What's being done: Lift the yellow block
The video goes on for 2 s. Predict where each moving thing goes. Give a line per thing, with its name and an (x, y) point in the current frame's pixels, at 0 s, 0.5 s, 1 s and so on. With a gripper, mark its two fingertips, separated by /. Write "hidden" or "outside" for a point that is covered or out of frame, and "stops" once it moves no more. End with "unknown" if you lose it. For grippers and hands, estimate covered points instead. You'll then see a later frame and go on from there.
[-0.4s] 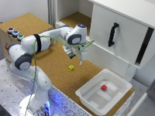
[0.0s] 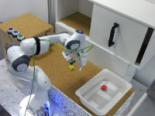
gripper: (81, 66)/(77, 61) (81, 71)/(76, 66) (77, 71)/(72, 65) (74, 67)/(70, 62) (73, 68)/(69, 63)

